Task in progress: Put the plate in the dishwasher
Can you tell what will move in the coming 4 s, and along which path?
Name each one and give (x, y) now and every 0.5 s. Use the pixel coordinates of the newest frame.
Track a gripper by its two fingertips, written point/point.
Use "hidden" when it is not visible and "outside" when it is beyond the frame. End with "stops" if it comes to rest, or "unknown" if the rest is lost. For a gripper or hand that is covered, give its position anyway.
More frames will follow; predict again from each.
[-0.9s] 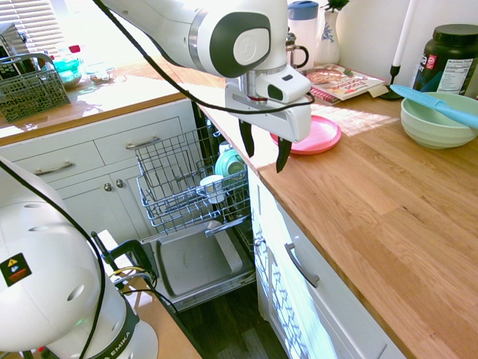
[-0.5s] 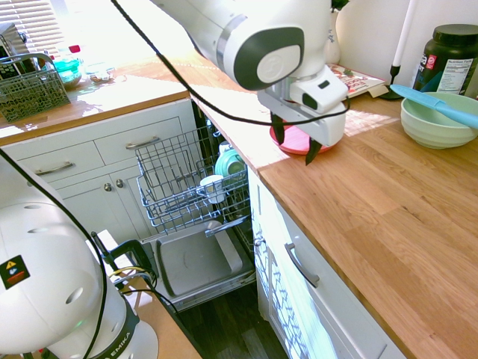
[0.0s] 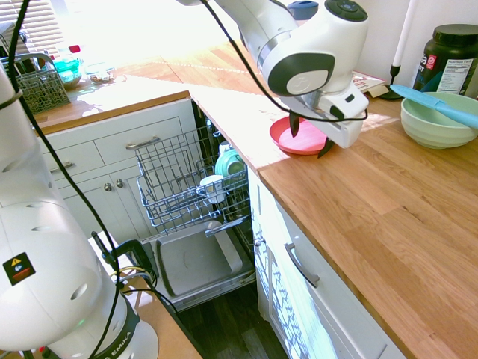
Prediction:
pink plate: (305, 135) (305, 135) (299, 131) (288, 114) (265, 73) (198, 87) (184, 126) (191, 148) (187, 160)
robot gripper: (294, 137)/(318, 158) (299, 142)/(319, 161) (301, 143)/(311, 154) (297, 122)/(301, 129) (286, 60)/(289, 65) (214, 63)/(217, 66) (184, 101)/(188, 102) (186, 125)/(190, 125) (177, 138)/(181, 136)

